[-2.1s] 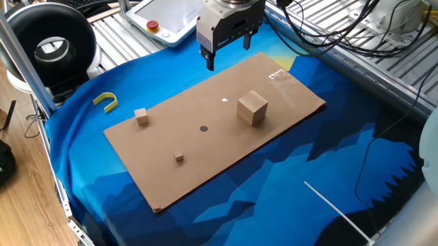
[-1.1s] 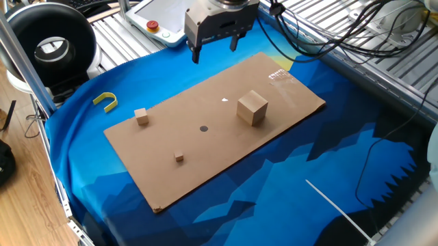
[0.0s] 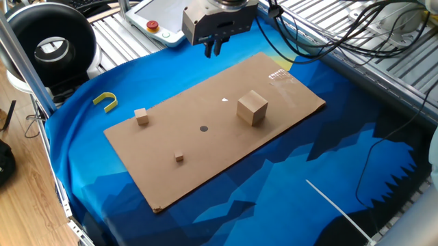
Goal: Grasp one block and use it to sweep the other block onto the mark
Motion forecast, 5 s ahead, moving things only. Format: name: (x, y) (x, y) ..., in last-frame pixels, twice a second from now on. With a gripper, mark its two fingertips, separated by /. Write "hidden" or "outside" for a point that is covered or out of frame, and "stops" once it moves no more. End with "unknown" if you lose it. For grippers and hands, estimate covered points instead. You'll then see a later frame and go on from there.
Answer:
gripper: (203, 56)/(219, 52) (210, 59)/(225, 54) (217, 62)/(233, 56) (217, 60)/(232, 54) (212, 60)/(227, 54) (211, 60)/(226, 55) (211, 62)/(226, 56) stops

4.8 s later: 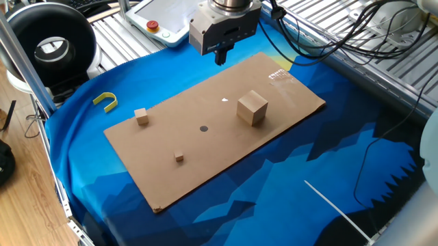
gripper: (212, 65)/(227, 59) (212, 66)/(227, 60) (215, 66)/(230, 60) (220, 68)/(235, 62) (229, 71)/(244, 64) (237, 74)/(251, 66) (243, 71)/(257, 63) (250, 59)/(263, 48) (258, 49)/(270, 37) (251, 57)/(263, 45) (214, 58)/(227, 48)

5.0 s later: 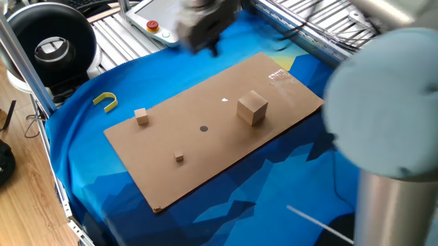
gripper: (213, 59)/(225, 48) (153, 81)/(168, 73) (133, 93)/(149, 87) (126, 100)/(142, 95) (124, 99)/(140, 96) (135, 103)/(151, 100) (135, 109)/(152, 106) (135, 111)/(151, 109) (135, 112)/(151, 109) (137, 114)/(153, 111) (137, 117)/(153, 114)

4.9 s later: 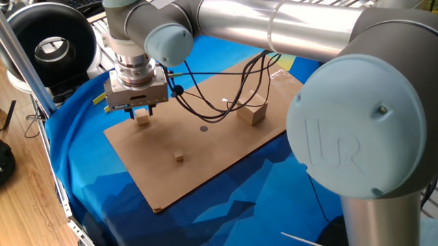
medium wooden block: (141, 117) (141, 117) (141, 117) (141, 118) (141, 119) (140, 119) (131, 110) (130, 115) (134, 127) (138, 153) (145, 169)
gripper: (136, 116)/(152, 114) (138, 115)/(153, 112) (137, 114)/(153, 111) (138, 114)/(153, 112) (137, 116)/(153, 113) (135, 117)/(151, 114) (125, 109)/(142, 106) (118, 104)/(136, 99) (124, 122)/(142, 117) (135, 149)/(153, 141) (133, 175)/(149, 164)

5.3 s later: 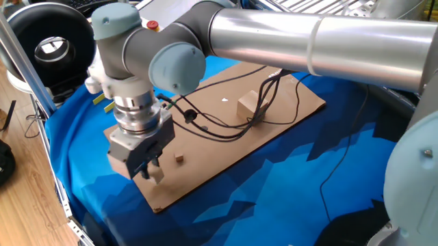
medium wooden block: (155, 173) (163, 166) (172, 161) (176, 159) (177, 156) (171, 158) (170, 156) (178, 148) (186, 141) (182, 143) (181, 142)
small wooden block: (179, 156) (179, 156) (179, 156) (180, 156) (182, 152) (182, 152) (182, 151) (187, 147) (193, 139) stops
gripper: (148, 177)/(161, 165) (154, 167)/(165, 155) (165, 165)/(175, 152) (168, 163)/(177, 151) (172, 158)/(180, 145) (162, 164)/(172, 153) (161, 160)/(171, 148) (173, 151)/(182, 138) (183, 142)/(191, 129) (173, 149)/(182, 137) (173, 145)/(182, 134)

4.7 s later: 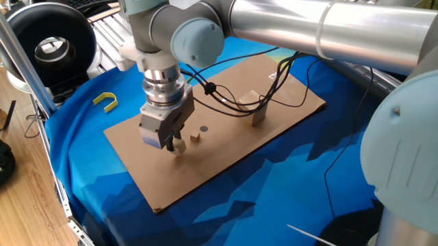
medium wooden block: (179, 146) (183, 140) (191, 133) (188, 136) (190, 140) (193, 137) (194, 134) (194, 133) (195, 131) stops
small wooden block: (195, 137) (195, 137) (199, 134) (199, 134) (199, 134) (200, 134) (200, 133) (201, 131) (201, 130) stops
gripper: (171, 149)/(181, 138) (174, 143)/(184, 132) (182, 136)/(191, 125) (182, 137)/(191, 126) (183, 144)/(192, 133) (186, 141)/(194, 131) (187, 135)/(195, 124) (187, 134)/(194, 123) stops

